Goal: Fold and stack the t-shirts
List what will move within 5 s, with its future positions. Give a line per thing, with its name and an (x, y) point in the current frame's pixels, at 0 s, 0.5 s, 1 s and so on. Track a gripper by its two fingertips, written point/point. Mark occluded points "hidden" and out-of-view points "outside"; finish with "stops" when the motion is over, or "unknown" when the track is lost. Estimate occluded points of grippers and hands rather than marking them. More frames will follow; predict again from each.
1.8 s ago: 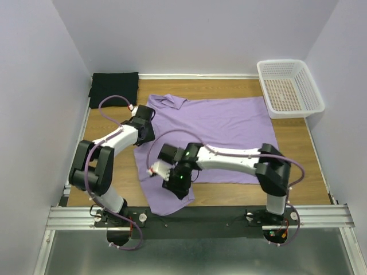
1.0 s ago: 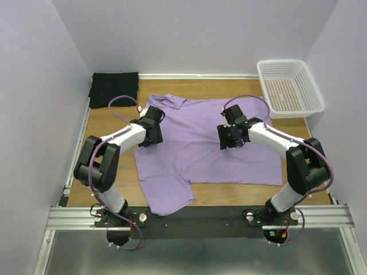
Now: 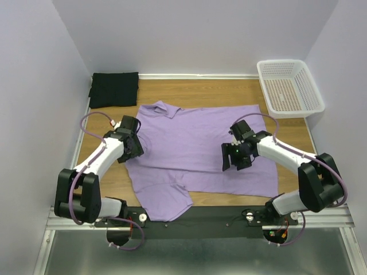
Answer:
robot's left gripper: (125, 159)/(138, 154) (126, 123)/(139, 119) (128, 125)/(139, 122) (131, 134)/(141, 131) (121, 138)/(133, 134) (111, 121)/(127, 115) (111, 120)/(127, 115) (111, 120)/(127, 115) (117, 116)/(132, 112) (120, 117)/(131, 115) (123, 116)/(130, 115)
robot's right gripper: (223, 169)/(236, 168) (236, 122)/(246, 123) (237, 121)/(245, 123) (237, 126)/(245, 128) (235, 128)/(243, 130) (239, 102)/(248, 104) (240, 103)/(247, 104) (243, 103)/(245, 104) stops

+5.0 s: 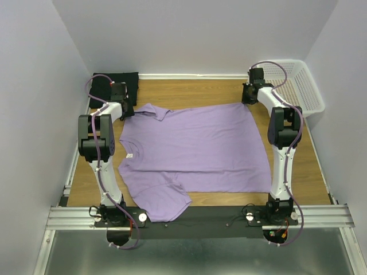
purple t-shirt: (192, 155) (192, 154) (192, 153) (192, 153) (192, 155) (192, 158) (191, 160) stops
robot's left gripper: (123, 116)/(130, 115) (127, 116)/(127, 116) (125, 110)/(125, 110) (124, 107)/(124, 107) (124, 113)/(124, 113) (123, 119)/(123, 119) (122, 125)/(122, 125) (123, 131)/(123, 131) (123, 133)/(123, 133) (123, 136)/(123, 136) (122, 130)/(122, 130)
robot's right gripper: (244, 103)/(244, 103) (245, 103)/(245, 103) (249, 101)/(249, 101) (254, 102)/(254, 102) (255, 105)/(255, 105) (257, 111)/(257, 111) (258, 117)/(258, 117) (258, 124)/(258, 124) (257, 129)/(257, 129) stops

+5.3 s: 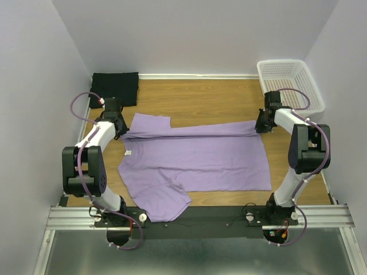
robot's left gripper: (121, 133)/(121, 133) (122, 142)/(124, 141) (111, 131)/(125, 124) (121, 121)/(132, 117) (125, 120)/(135, 118) (129, 120)/(138, 118) (135, 118)/(135, 118) (135, 119)/(135, 119) (132, 123)/(132, 123) (133, 140)/(133, 140) (138, 154)/(138, 154)
robot's right gripper: (258, 132)/(258, 132) (258, 132)/(259, 132) (247, 117)/(256, 119) (197, 116)/(204, 116) (172, 119)/(176, 119) (167, 119)/(169, 120) (167, 121)/(167, 121) (167, 122)/(167, 122) (170, 124)/(170, 124) (172, 142)/(172, 142) (173, 152)/(173, 152)

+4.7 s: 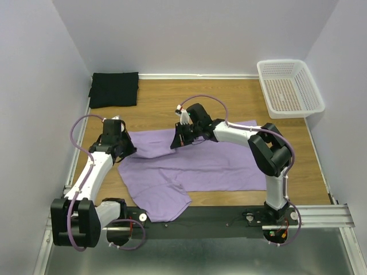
robot's left gripper: (136, 150)/(136, 150) (138, 156)/(138, 156) (137, 160)/(137, 160) (127, 149)/(138, 144) (154, 131)/(166, 130) (197, 126)/(207, 132) (207, 131)/(214, 138) (210, 136)/(215, 142) (211, 144)/(214, 148) (212, 148)/(215, 153) (210, 145)/(214, 150)
robot's right gripper: (171, 148)/(171, 148) (174, 154)/(174, 154) (175, 157)/(176, 157) (185, 147)/(190, 145) (227, 122)/(234, 122) (241, 128)/(252, 130) (243, 125)/(256, 128) (245, 127)/(257, 130) (245, 127)/(257, 129) (239, 128)/(249, 129) (237, 136)/(242, 137)

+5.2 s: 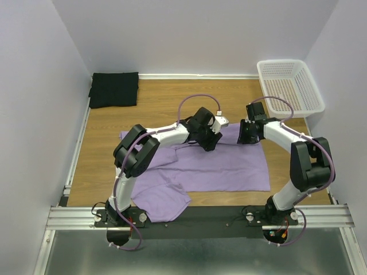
purple t-shirt: (190, 166) (190, 166) (189, 165) (189, 165) (189, 165) (189, 164) (189, 163) (190, 162) (189, 155) (188, 142) (188, 142)
robot's left gripper: (208, 142)/(214, 149) (198, 128)/(209, 137) (141, 149)/(154, 145) (127, 150)/(139, 143) (123, 144)/(136, 137) (126, 135)/(137, 130) (125, 130)/(136, 125) (133, 125)/(147, 119) (135, 134)/(148, 129) (133, 120)/(147, 114) (151, 120)/(168, 118)
robot's right gripper: (238, 142)/(242, 143) (239, 139)/(243, 140) (242, 130)/(245, 132) (250, 135)/(252, 137) (252, 132)/(255, 134) (237, 125)/(240, 126) (244, 122)/(248, 124) (238, 121)/(242, 123) (237, 124)/(241, 125) (234, 112)/(241, 114) (230, 114)/(246, 116)

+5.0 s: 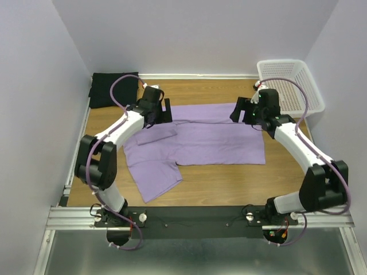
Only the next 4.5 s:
robot's left gripper: (152, 121)/(169, 119) (159, 130)/(175, 128) (161, 134)/(176, 134) (162, 141)/(177, 141) (164, 149)/(179, 149) (132, 152)/(146, 143) (124, 165)/(136, 156) (126, 169)/(134, 163) (131, 167)/(131, 167) (131, 166)/(131, 166)
robot's right gripper: (231, 116)/(246, 118) (236, 137)/(251, 139) (236, 138)/(251, 139) (236, 138)/(251, 139) (235, 138)/(251, 140) (246, 142)/(260, 147) (254, 148)/(265, 154) (256, 150)/(266, 155) (256, 148)/(266, 153) (263, 153)/(268, 156)

